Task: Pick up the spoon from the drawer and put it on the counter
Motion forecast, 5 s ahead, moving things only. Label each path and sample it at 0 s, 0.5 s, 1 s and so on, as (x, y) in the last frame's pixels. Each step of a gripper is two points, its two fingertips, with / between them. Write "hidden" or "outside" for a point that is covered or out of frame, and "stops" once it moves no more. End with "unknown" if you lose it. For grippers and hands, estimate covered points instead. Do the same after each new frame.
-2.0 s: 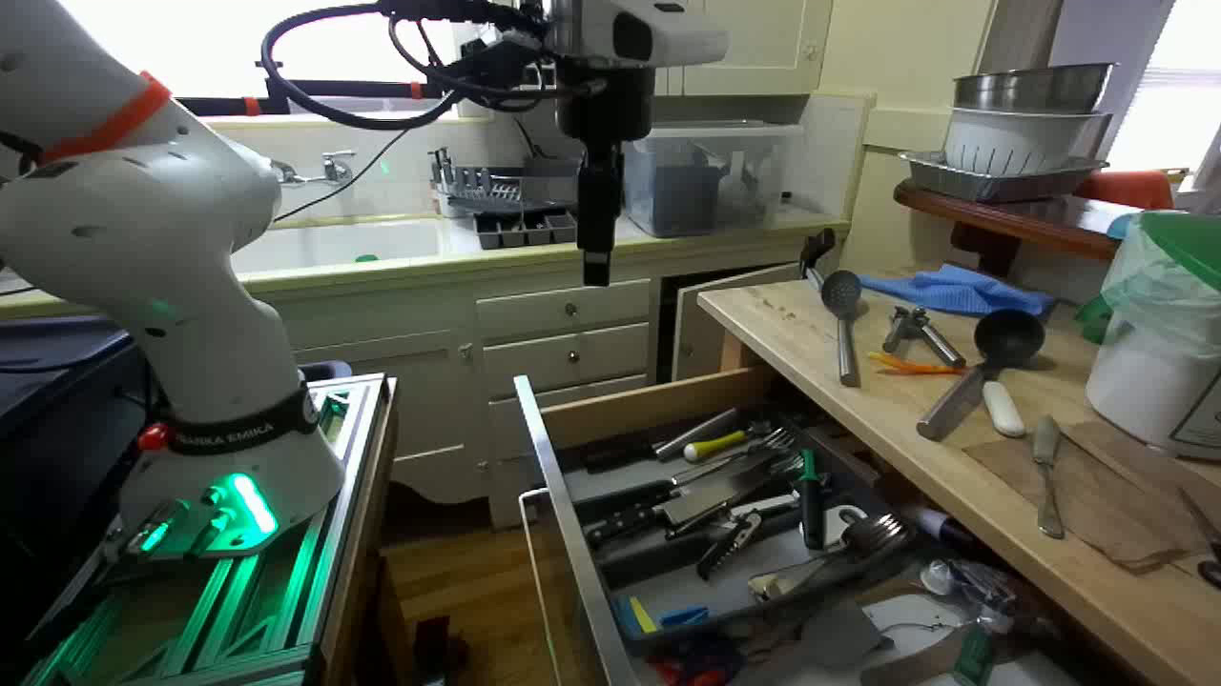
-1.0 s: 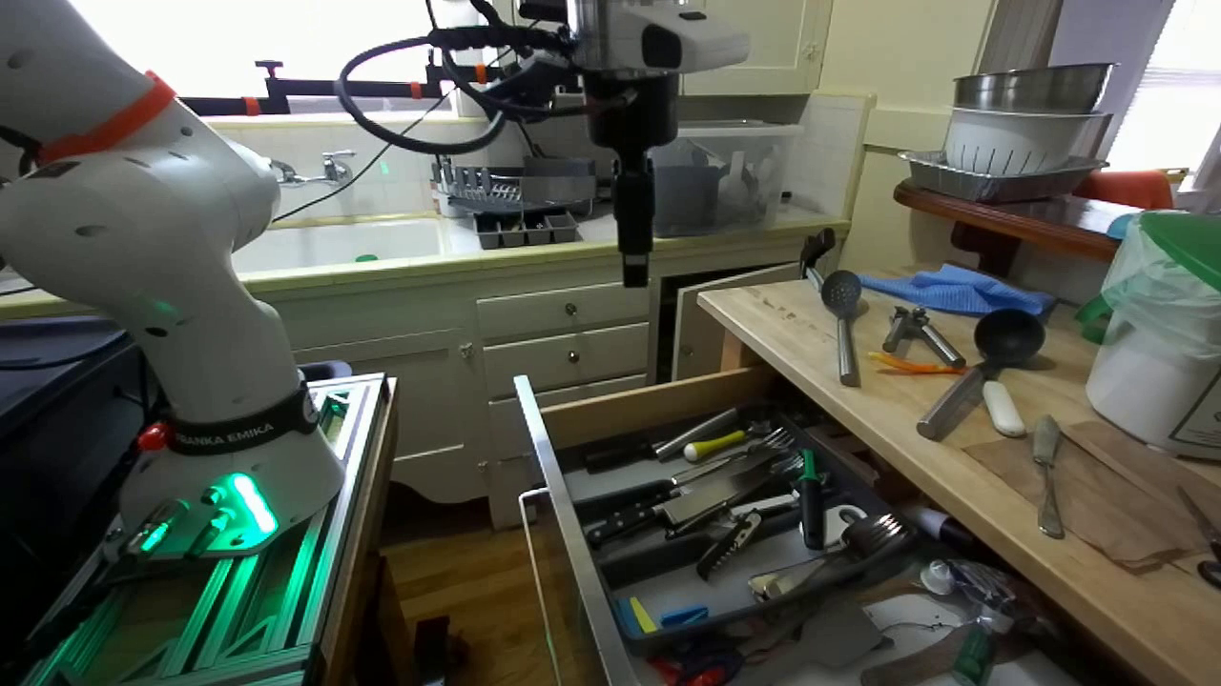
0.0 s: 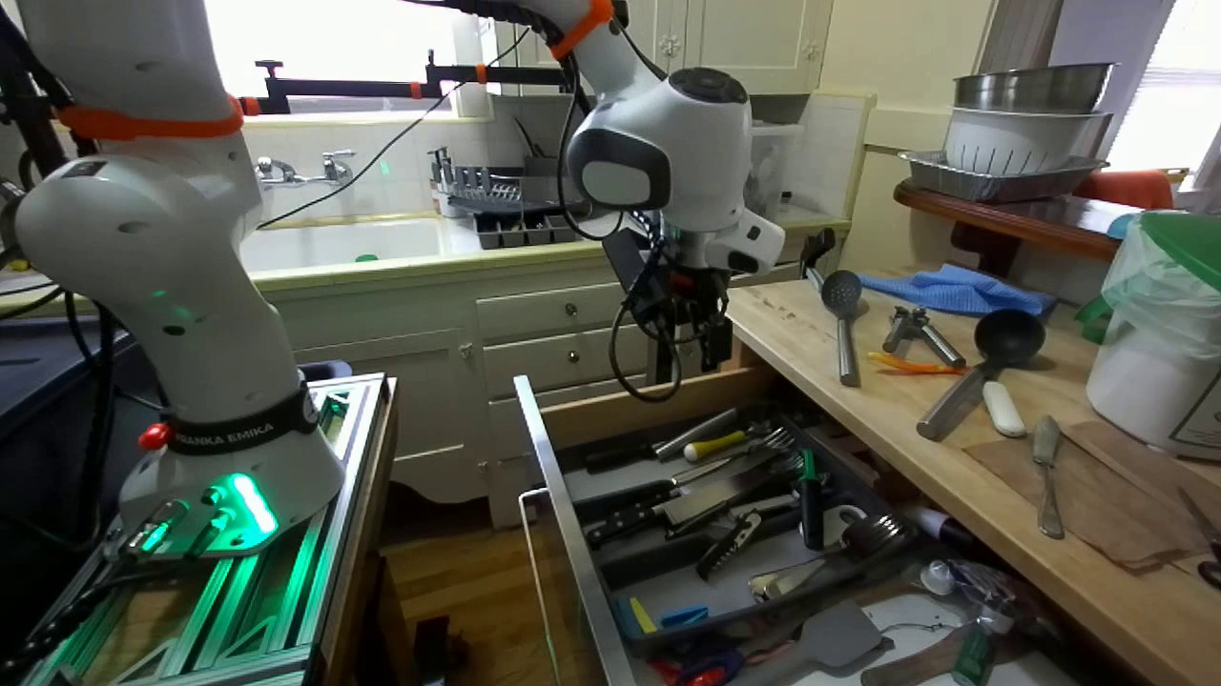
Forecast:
gripper: (707, 368)/(682, 325) (712, 370)/(687, 327) (722, 394)/(697, 353) (740, 419)/(712, 380) (748, 433)/(722, 399) (739, 445)/(722, 422) (738, 445)/(722, 424) (733, 441)/(723, 427) (731, 443)/(723, 430) stops

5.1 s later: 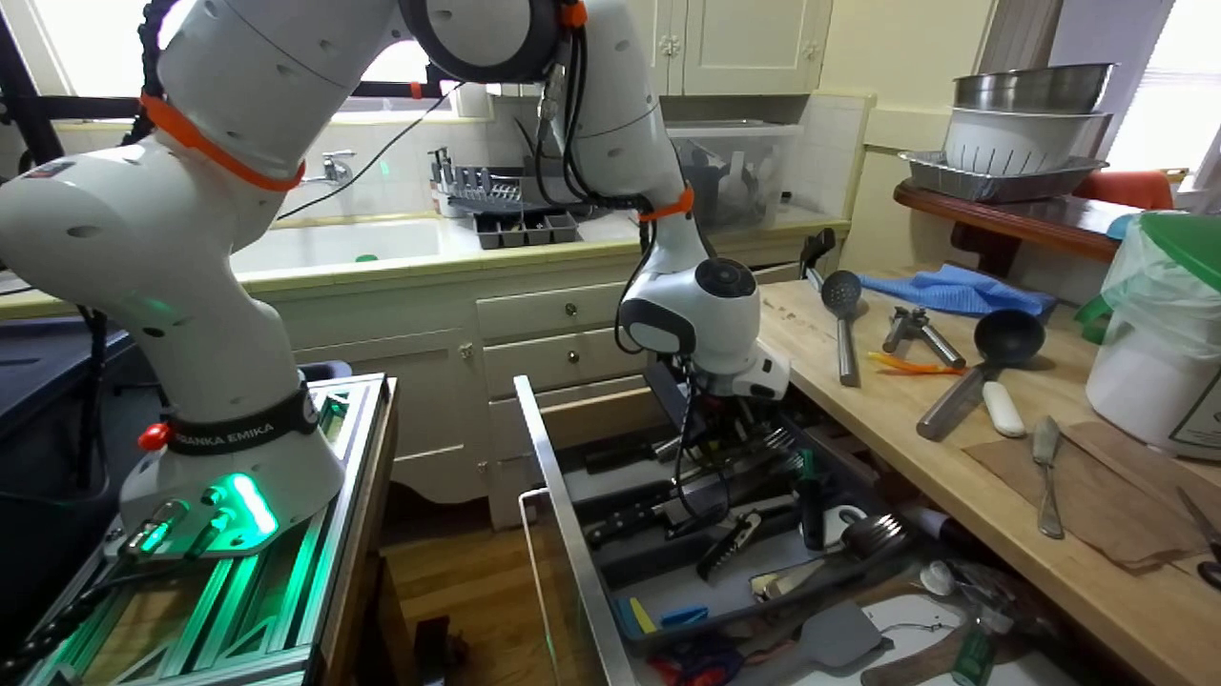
yellow-handled scoop spoon: (725, 442) (725, 444) (725, 446) (710, 443) (693, 418) (700, 341) (740, 276) (724, 325) (660, 444) stops
gripper: (723, 444)/(719, 438) (724, 445)/(718, 440) (723, 447)/(718, 441) (708, 449)/(704, 442) (679, 425)/(676, 419) (694, 346)/(692, 340) (749, 270)/(743, 265) (761, 252)/(754, 248) (759, 302)/(752, 296) (769, 314)/(746, 284) (735, 312)/(709, 271)

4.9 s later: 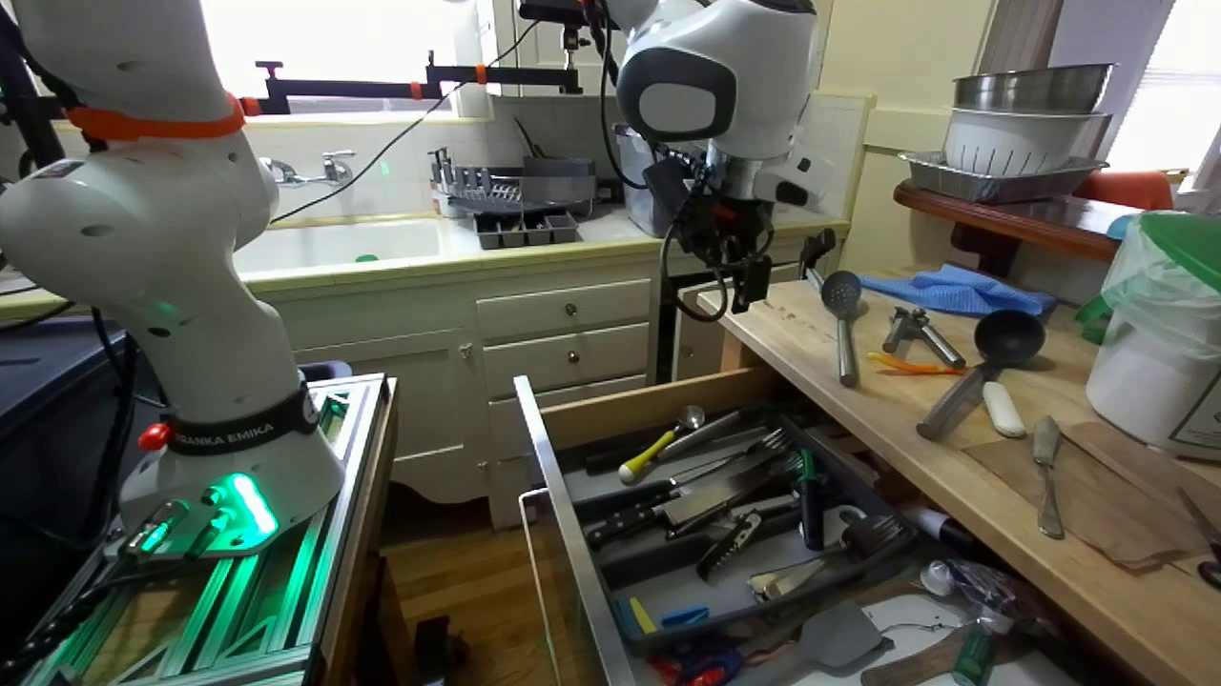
gripper: (738, 311)/(713, 269) (735, 325)/(703, 289) (756, 305)/(710, 279) (706, 326)/(667, 296) (692, 377)/(657, 341) (679, 398)/(644, 360) (671, 441)/(637, 402) (681, 452)/(649, 422) (678, 447)/(651, 421) (669, 446)/(657, 434) (663, 451)/(650, 437)

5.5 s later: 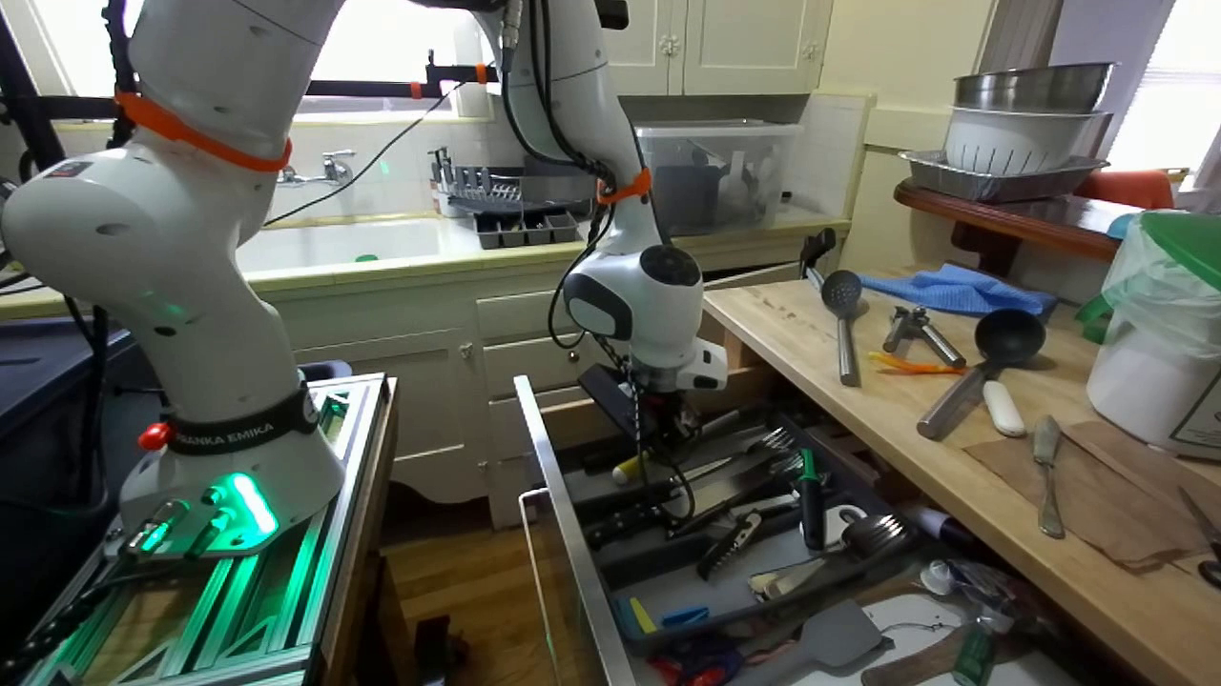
yellow-handled scoop spoon: (654, 448) (648, 442) (646, 438) (654, 409) (699, 343) (759, 294) (783, 291) (791, 301) (796, 308) (800, 315) (803, 322)
gripper: (661, 452)/(646, 437) (654, 445)/(648, 439) (653, 446)/(646, 439) (662, 416)/(655, 409) (700, 352)/(690, 346) (779, 287)/(767, 285) (792, 290)/(781, 289) (801, 299)/(790, 299) (804, 300)/(793, 301) (805, 306)/(795, 307) (807, 318)/(797, 319)

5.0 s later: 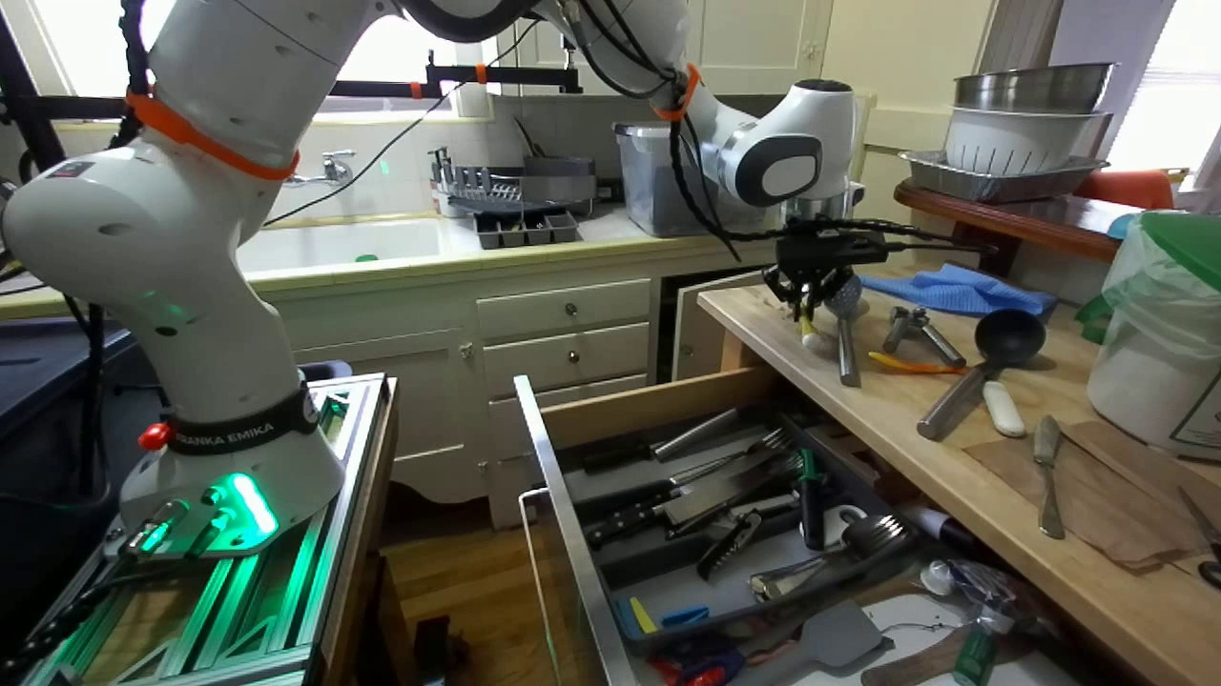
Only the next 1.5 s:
gripper: (807, 318)/(797, 319) (808, 325)/(798, 326) (836, 301)/(799, 305) (874, 213)/(806, 210)

